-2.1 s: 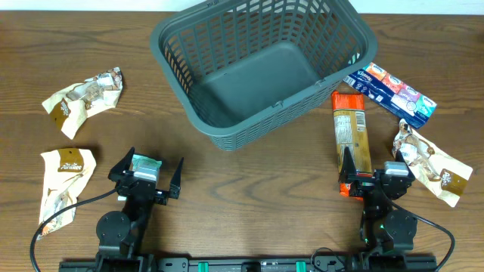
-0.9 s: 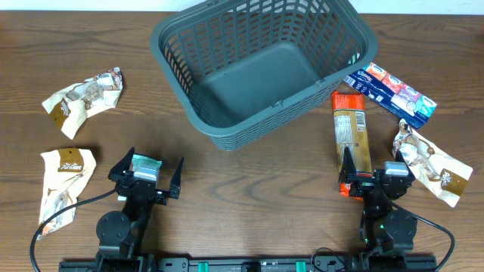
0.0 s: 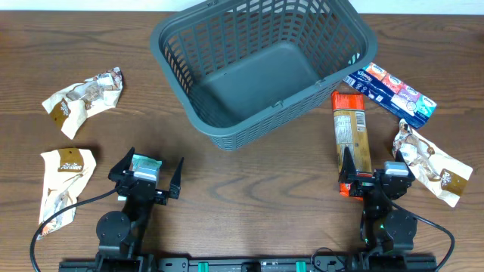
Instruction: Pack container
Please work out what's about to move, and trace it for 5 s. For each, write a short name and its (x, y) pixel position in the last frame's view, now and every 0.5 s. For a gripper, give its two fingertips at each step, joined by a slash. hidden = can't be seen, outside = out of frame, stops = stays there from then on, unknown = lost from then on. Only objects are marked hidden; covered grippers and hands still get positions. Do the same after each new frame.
robot's left gripper: (136, 149)/(177, 160) (136, 149)/(177, 160) (137, 149)/(177, 160) (136, 149)/(177, 160) (159, 152)/(195, 170) (173, 166)/(206, 195) (184, 170)/(213, 209) (200, 170)/(221, 211) (211, 153)/(230, 173) (213, 158)/(230, 171) (221, 164)/(221, 165)
robot's right gripper: (351, 150)/(393, 153) (351, 150)/(393, 153) (344, 150)/(386, 149) (357, 152)/(402, 153) (333, 151)/(373, 142) (368, 129)/(421, 121) (351, 113)/(398, 93) (371, 68)/(419, 70) (388, 40)/(440, 40) (398, 45)/(456, 40) (420, 28)/(426, 27)

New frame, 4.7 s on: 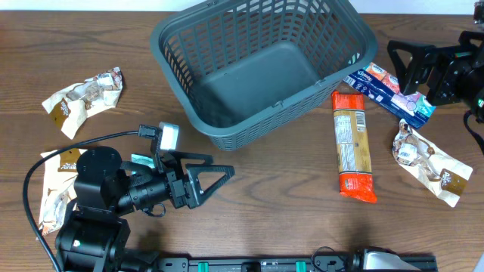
robot's left gripper: (214, 159)/(229, 170) (223, 166)/(223, 166) (257, 169)/(257, 169) (261, 154)/(262, 154) (259, 151)/(260, 151) (256, 147)/(257, 147) (255, 146)/(256, 147) (255, 147)/(256, 147) (255, 147)/(255, 147) (246, 139)/(246, 139) (231, 129)/(231, 129)
robot's right gripper: (399, 43)/(457, 37) (416, 13)/(416, 13) outside (360, 14)/(360, 14) (348, 35)/(348, 35) (352, 51)/(352, 51) (358, 44)/(358, 44) (334, 48)/(334, 48) (332, 56)/(332, 56) (332, 61)/(332, 61) (332, 66)/(332, 66)

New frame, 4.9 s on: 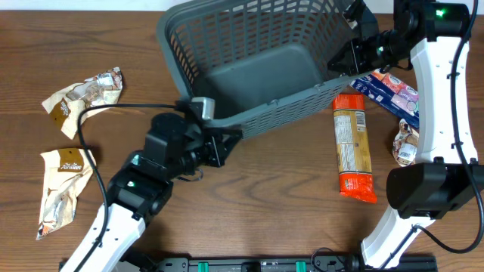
grey plastic basket: (263, 66) (265, 65) (268, 64) (271, 63) (274, 62) (276, 61) (278, 61) stops
robot's left gripper: (236, 132)/(237, 132) (222, 124)/(223, 124) (214, 119)/(214, 119) (211, 115)/(211, 115) (202, 111)/(202, 110) (200, 108)/(201, 108) (198, 106)/(199, 106) (189, 105)/(199, 104) (186, 106)/(205, 104) (180, 112)/(209, 111) (156, 141)/(191, 140)
robot's right gripper: (332, 66)/(332, 66) (332, 68)/(332, 68) (329, 71)/(329, 71) (315, 77)/(315, 77) (316, 80)/(316, 80) (317, 83)/(317, 83) (314, 85)/(314, 85) (306, 86)/(306, 86) (298, 80)/(319, 72) (301, 53)/(336, 37) (379, 27)/(431, 25)

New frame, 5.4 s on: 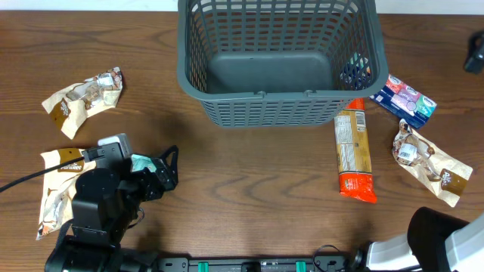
cream and brown snack pouch: (431, 162) (431, 162) (431, 162) (431, 162) (431, 162) (431, 162) (431, 164) (429, 166) (428, 165) (429, 158) (468, 104)
robot's left gripper: (132, 157)/(171, 150) (125, 158)/(165, 149) (117, 164)/(157, 152) (117, 172)/(158, 161) stops
robot's right gripper: outside outside outside (461, 128)/(454, 166) (454, 143)/(445, 177) (436, 145)/(425, 178) (431, 152)/(420, 184) (427, 159)/(416, 190) (422, 176)/(422, 176) (423, 170)/(423, 171) outside

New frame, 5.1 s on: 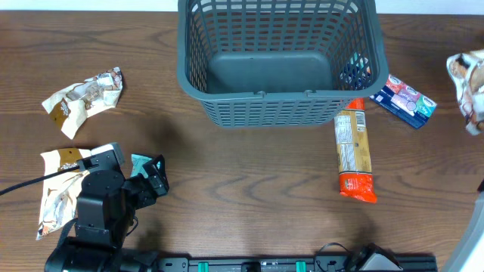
cream and brown snack pouch: (478, 91) (413, 55) (359, 33) (337, 32) (327, 36) (318, 45) (314, 54) (307, 63) (300, 71) stops
robot's right gripper: outside (438, 9)/(439, 9) (353, 15)/(353, 15) (339, 17)/(339, 17) (335, 29)/(335, 29) (322, 48)/(322, 48) (321, 59)/(323, 59) (313, 60)/(328, 61) (331, 1)/(377, 6) (450, 19)/outside (466, 11)/outside

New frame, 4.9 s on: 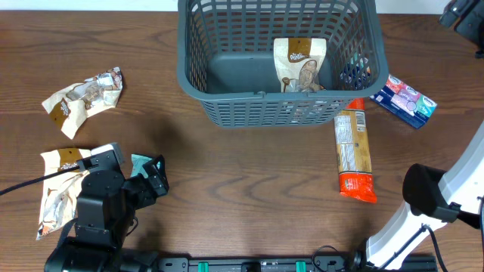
blue Kleenex tissue pack: (389, 91) (389, 91) (389, 91) (389, 91) (389, 91) (389, 91) (387, 94) (397, 99) (455, 69) (432, 34) (393, 13)
robot's right gripper: (458, 10)/outside (460, 20)/(456, 67) (429, 59)/(415, 91) (419, 83)/(409, 112) (417, 83)/(412, 114) (402, 82)/(398, 112) (393, 95)/(390, 122) (395, 104)/(395, 108) (481, 83)/(479, 88) outside outside

